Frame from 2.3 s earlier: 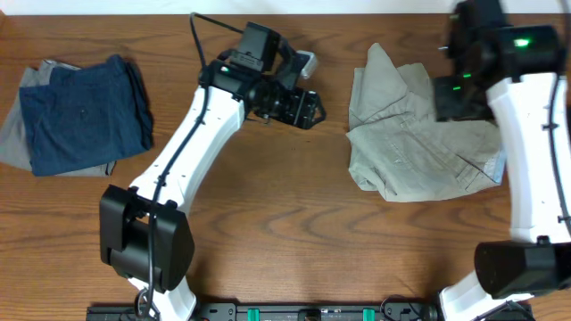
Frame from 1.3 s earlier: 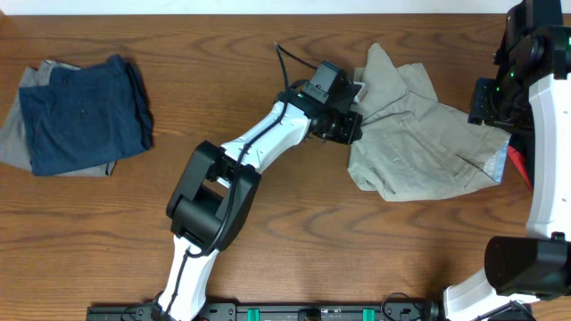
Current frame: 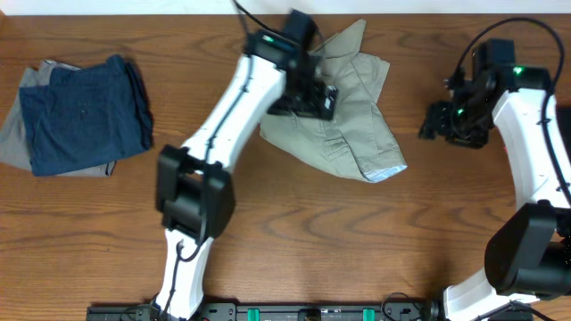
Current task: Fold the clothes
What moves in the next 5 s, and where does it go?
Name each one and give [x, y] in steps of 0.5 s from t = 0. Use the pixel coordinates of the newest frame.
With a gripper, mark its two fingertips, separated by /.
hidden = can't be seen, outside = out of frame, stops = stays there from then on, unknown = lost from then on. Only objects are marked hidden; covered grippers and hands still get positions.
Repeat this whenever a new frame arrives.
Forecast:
khaki shorts: [335, 116] [335, 116] [335, 116] [335, 117] [324, 119] [306, 120] [304, 120] [305, 118] [306, 117] [301, 121] [289, 135]
robot's left gripper: [296, 115]/[335, 121] [297, 128]/[336, 136] [295, 130]/[334, 137] [294, 130]/[333, 137] [290, 131]/[328, 140] [276, 140]/[313, 153] [301, 161]/[338, 179] [321, 184]/[340, 198] [283, 162]/[284, 163] [230, 98]/[231, 99] [215, 94]/[216, 94]
robot's right gripper: [417, 135]/[445, 141] [377, 153]/[400, 154] [378, 147]/[402, 149] [380, 142]/[403, 144] [343, 164]/[343, 164] [330, 164]/[346, 164] [373, 145]/[399, 160] [378, 149]/[403, 166] [378, 151]/[396, 160] [348, 143]/[372, 144] [347, 146]/[371, 144]

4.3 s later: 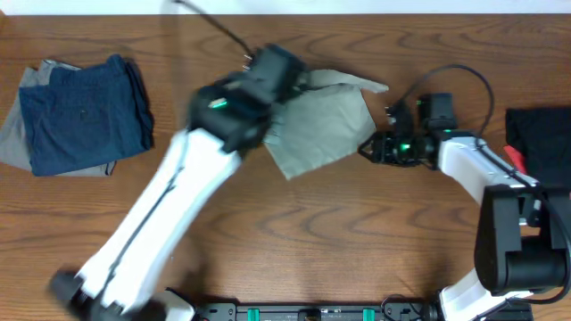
khaki shorts: [306, 116] [294, 130] [282, 144] [297, 97] [339, 36] [328, 83] [317, 130] [307, 168] [304, 172] stops
robot's left gripper: [251, 110]/[252, 110] [221, 96]/[223, 96] [207, 86]/[209, 86] outside outside [229, 138]/[230, 138] [224, 200]/[225, 200] [200, 223]/[222, 224] [192, 161]/[218, 158] [193, 157]/[220, 151] [196, 154]/[223, 147]
robot's right gripper: [358, 149]/[373, 152] [348, 140]/[372, 140] [357, 151]/[357, 151] [419, 36]/[419, 36] [502, 18]/[502, 18] [467, 114]/[467, 114] [459, 169]/[459, 169] [451, 198]/[459, 200] [433, 112]/[453, 117] [365, 99]/[392, 100] [350, 92]/[368, 95]

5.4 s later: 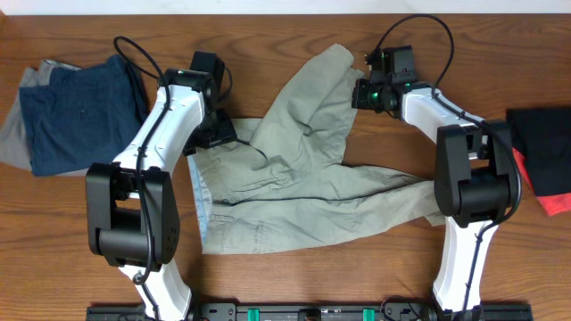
khaki shorts: [303, 173] [350, 145] [353, 144] [348, 135] [344, 127] stops
robot's left gripper: [197, 150]/[224, 141] [217, 138]/[242, 128] [244, 117]/[268, 106] [256, 101]/[257, 100] [230, 98]/[241, 87] [220, 125]/[238, 119] [229, 137]/[253, 138] [225, 138]/[250, 141] stops
robot's right gripper: [359, 95]/[359, 95] [443, 104]/[443, 104] [428, 109]/[428, 109] [445, 116]/[445, 116] [437, 111]/[443, 116] [453, 139]/[465, 147] [461, 180]/[476, 188] [455, 190]/[483, 206] [430, 181]/[456, 213] [444, 188]/[470, 219] [447, 179]/[460, 211]

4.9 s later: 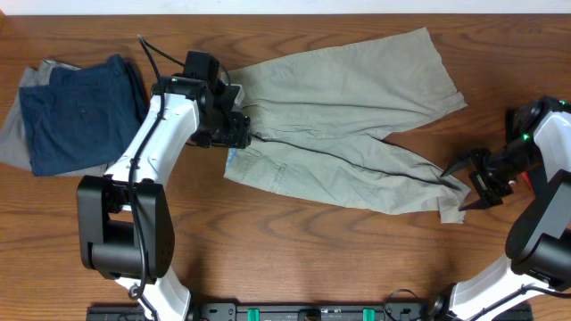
khaki shorts: [346, 127] [346, 127] [347, 127] [350, 127] [352, 128] [356, 124] [363, 118] [364, 103] [362, 93] stops
robot's left gripper: [225, 140]/[250, 142] [225, 141]/[250, 144] [225, 142]/[250, 145] [227, 137]/[253, 140] [246, 133]/[272, 139] [256, 147]/[263, 149] [248, 140]/[249, 140] [231, 91]/[232, 91] [213, 56]/[231, 53] [207, 100]/[233, 93] [218, 101]/[243, 95]
robot's right gripper: [443, 177]/[459, 208] [455, 183]/[461, 213] [454, 205]/[454, 217] [467, 208]/[467, 208] [463, 202]/[463, 202] [462, 202]/[462, 202] [483, 176]/[483, 176] [493, 82]/[493, 82] outside/[501, 18] [441, 62]/[479, 83] [437, 103]/[478, 122]

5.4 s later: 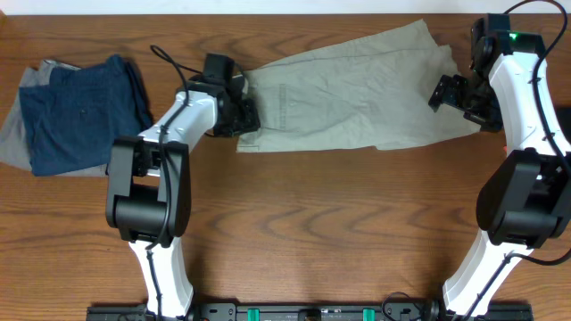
khaki shorts: [365, 96] [348, 117] [330, 135] [327, 136] [327, 137] [327, 137] stops
robot's left gripper: [248, 128]/[259, 125] [232, 188]/[233, 188] [192, 168]/[233, 165] [194, 137]/[225, 132] [214, 146]/[215, 146] [210, 177]/[211, 177] [199, 150]/[222, 144] stops
robot's right gripper: [438, 109]/[479, 128] [438, 123]/[481, 140] [411, 99]/[451, 113] [406, 98]/[445, 113] [407, 95]/[444, 109] [408, 63]/[447, 73] [389, 49]/[428, 56] [385, 64]/[418, 70] [391, 68]/[421, 73] [396, 71]/[402, 72] [405, 80]/[405, 80]

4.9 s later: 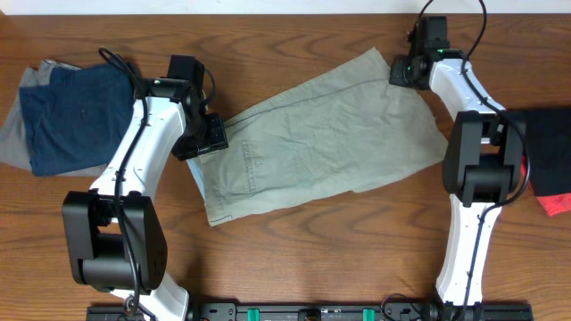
robot's left gripper: [199, 153]/[223, 147] [198, 157]/[225, 150] [205, 144]/[236, 138] [202, 142]/[233, 137] [200, 141]/[230, 136] [220, 140]/[223, 140] [201, 138]/[224, 135] [202, 136]/[223, 134] [213, 139]/[214, 139] [209, 148]/[210, 148] [210, 169]/[211, 169]
robot's right gripper: [402, 76]/[402, 76] [419, 88]/[419, 88] [421, 100]/[421, 100] [421, 103]/[421, 103] [421, 105]/[421, 105] [422, 105]/[422, 105] [422, 106]/[422, 106] [422, 107]/[422, 107] [422, 107]/[422, 107] [437, 100]/[437, 100] [453, 20]/[453, 20]

